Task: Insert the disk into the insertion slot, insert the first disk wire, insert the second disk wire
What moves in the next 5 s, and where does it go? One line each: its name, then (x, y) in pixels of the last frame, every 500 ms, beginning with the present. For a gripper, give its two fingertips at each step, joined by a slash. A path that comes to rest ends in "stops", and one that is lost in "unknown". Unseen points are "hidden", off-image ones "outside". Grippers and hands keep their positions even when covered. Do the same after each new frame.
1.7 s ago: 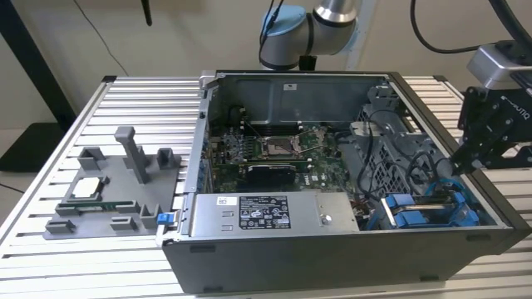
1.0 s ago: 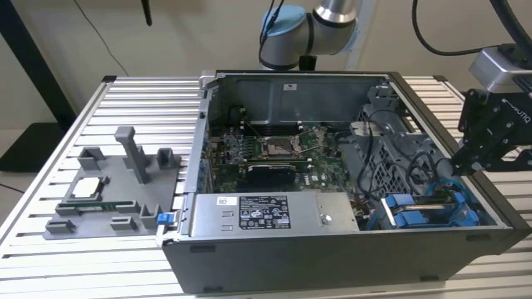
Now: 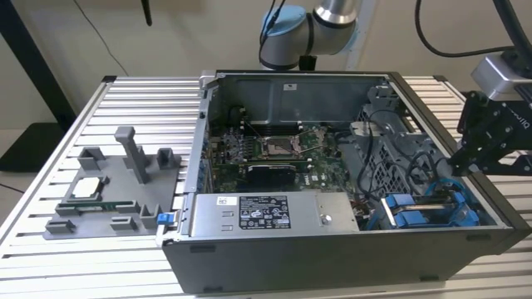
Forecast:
gripper: (449, 139)/(478, 189) (454, 165)/(454, 165) (454, 165)/(454, 165) (455, 164)/(455, 164) (455, 161)/(455, 161) (452, 157)/(452, 157) (449, 154)/(449, 154) (445, 151)/(445, 151) (437, 151)/(437, 151) (428, 151)/(428, 151) (418, 152)/(418, 152)

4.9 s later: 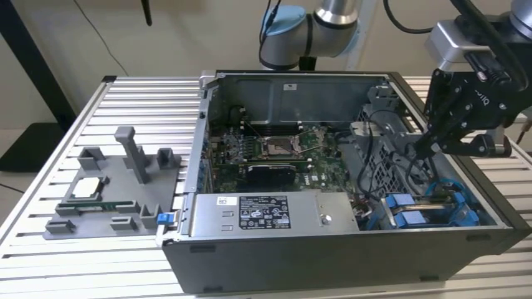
gripper: (419, 152)/(419, 152) (414, 152)/(414, 152) (413, 152)/(413, 152) (413, 152)/(413, 152) (413, 153)/(413, 153) (412, 156)/(412, 156) (414, 163)/(414, 163) (416, 170)/(416, 170) stops

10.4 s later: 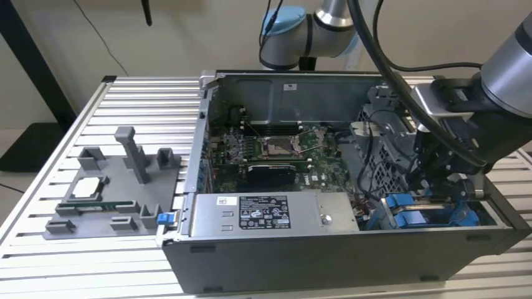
gripper: (414, 184)/(414, 184) (414, 184)/(414, 184) (417, 181)/(417, 181) (418, 182)/(418, 182) (423, 183)/(423, 183) (423, 183)/(423, 183) (425, 184)/(425, 184) (427, 185)/(427, 185) stops

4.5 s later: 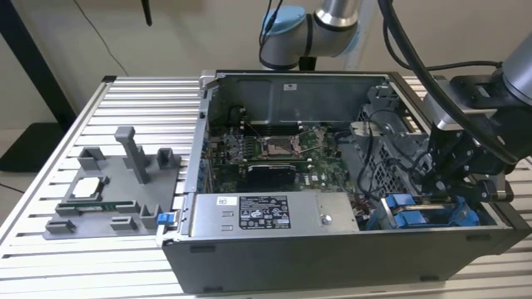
gripper: (428, 186)/(428, 186) (428, 186)/(428, 186) (430, 188)/(430, 188) (432, 191)/(432, 191) (432, 190)/(432, 190) (428, 190)/(428, 190) (425, 186)/(425, 186) (417, 154)/(443, 208) (415, 149)/(440, 203) (413, 141)/(434, 196) (416, 139)/(437, 194)

